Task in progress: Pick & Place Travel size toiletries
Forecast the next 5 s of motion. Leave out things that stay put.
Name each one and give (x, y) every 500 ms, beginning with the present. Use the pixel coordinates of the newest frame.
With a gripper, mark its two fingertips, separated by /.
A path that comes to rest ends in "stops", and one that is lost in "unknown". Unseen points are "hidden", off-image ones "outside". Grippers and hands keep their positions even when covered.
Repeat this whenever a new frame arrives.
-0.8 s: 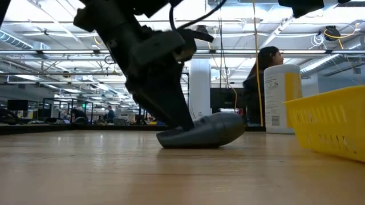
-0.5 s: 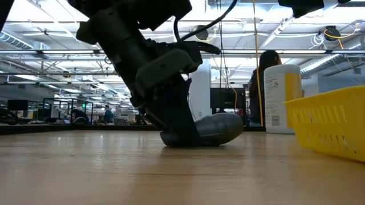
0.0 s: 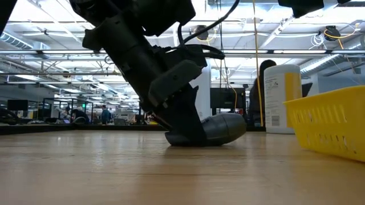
dark gray toiletry bottle: (208, 130) (211, 116) (215, 92) (221, 37) (229, 15) (232, 11) (234, 7) hidden hidden hidden hidden
robot's left gripper: (194, 143)/(203, 145) (197, 140)/(203, 142) (204, 105)/(210, 103) (214, 52)/(218, 44) (227, 26)/(234, 17) (232, 14)/(240, 4) (233, 12)/(240, 2) (231, 14)/outside (225, 28)/(240, 8) (223, 30)/(235, 11) (221, 31)/(234, 13)
robot's right gripper: (289, 4)/(278, 11) (289, 4)/(277, 12) (289, 4)/(278, 12) (274, 9)/(264, 18) outside/(250, 6) outside/(234, 5) outside/(232, 1) outside outside outside outside

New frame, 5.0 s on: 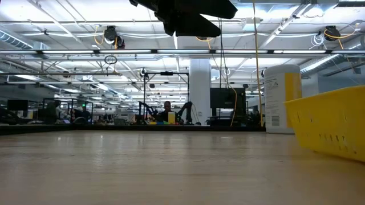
robot's left gripper: (221, 31)/(234, 13) (221, 32)/(234, 14) (221, 31)/(234, 13) (210, 44)/(225, 35) (155, 39)/(163, 25) (113, 68)/(119, 60) (104, 81)/(110, 75) stops
robot's right gripper: outside outside outside outside/(302, 26) (272, 38)/(265, 51) (273, 65)/(271, 72) (273, 74)/(273, 79) (274, 66)/(275, 76) (276, 49)/(276, 62) stops

